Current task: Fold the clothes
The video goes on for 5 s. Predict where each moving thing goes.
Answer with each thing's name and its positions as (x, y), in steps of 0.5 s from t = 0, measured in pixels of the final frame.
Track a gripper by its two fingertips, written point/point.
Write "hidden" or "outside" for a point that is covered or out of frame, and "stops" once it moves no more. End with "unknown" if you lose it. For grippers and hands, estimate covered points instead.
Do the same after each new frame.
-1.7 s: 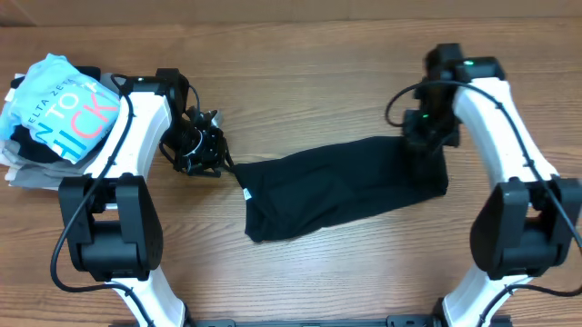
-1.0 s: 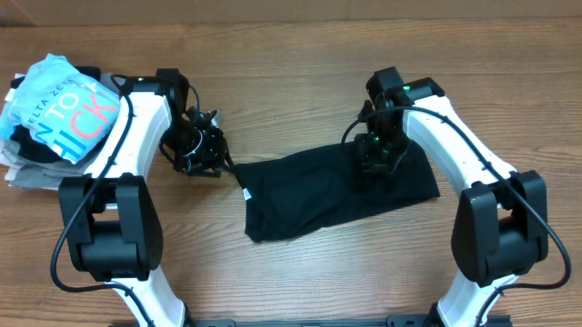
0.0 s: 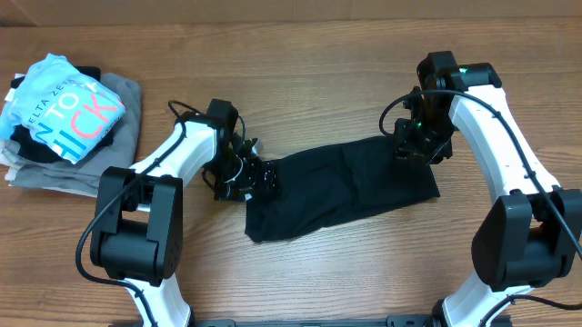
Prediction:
black garment: (336, 188) (276, 178) (238, 171) (273, 173) (281, 174) (285, 174) (285, 175) (288, 178) (289, 179) (292, 178) (322, 181)
robot's left gripper: (244, 199)/(279, 193) (260, 210)/(261, 210) (173, 150)/(174, 150) (289, 165)/(291, 165) (295, 167)/(314, 168) (241, 104)/(261, 100) (254, 149)/(275, 146) (256, 160)/(275, 157) (257, 159)/(276, 156) (256, 160)/(277, 157) (255, 166)/(274, 163)
robot's right gripper: (394, 161)/(411, 163) (397, 162)/(414, 164) (413, 161)/(430, 164) (413, 162)/(431, 164) (412, 162)/(432, 164) (330, 136)/(338, 136) (297, 153)/(309, 151) (346, 184)/(359, 185) (309, 175)/(323, 174) (315, 216)/(335, 215) (382, 189)/(405, 195)

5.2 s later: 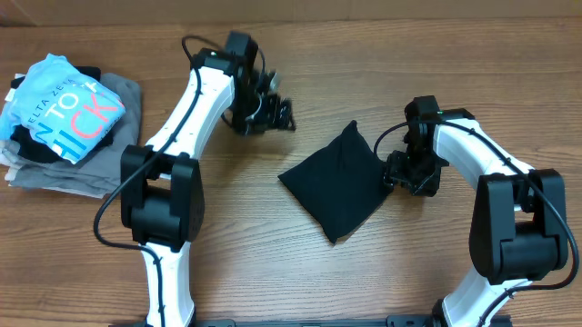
black garment: (338, 183) (338, 183) (340, 183) (304, 138) (176, 80) (61, 80) (50, 98) (38, 104) stops
robot's left gripper: (265, 131)/(296, 127) (314, 120)/(345, 130) (332, 151)/(349, 151) (334, 135)/(334, 135) (162, 30)/(163, 29) (38, 55)/(39, 54) (25, 67)/(29, 65) outside (124, 80)/(173, 66) (160, 139)/(210, 135) (117, 205)/(179, 202)
robot's right gripper: (388, 187)/(413, 193) (388, 187)/(414, 194) (389, 187)/(414, 194) (411, 183)/(437, 192) (435, 175)/(462, 186) (435, 176)/(462, 187) (435, 177)/(462, 189) (424, 154)/(463, 172) (427, 79)/(464, 97) (456, 99)/(505, 119) (445, 210)/(498, 223)

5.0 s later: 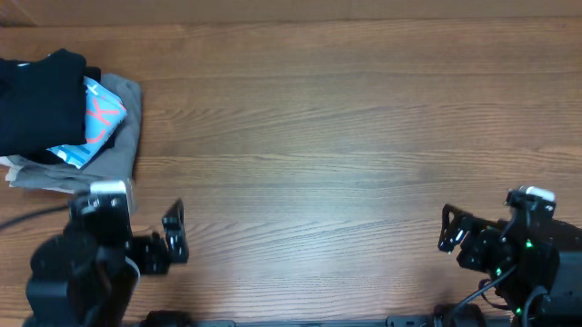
robot's left gripper: (117, 205)/(179, 202) (122, 261)/(183, 256) (123, 261)/(183, 256) (123, 261)/(183, 256) (123, 261)/(183, 256) (133, 231)/(189, 228) (150, 191)/(201, 191) (155, 192)/(205, 195) stops
robot's right gripper: (445, 210)/(498, 223) (449, 210)/(501, 225) (445, 187)/(496, 192) (423, 183)/(469, 185) stops

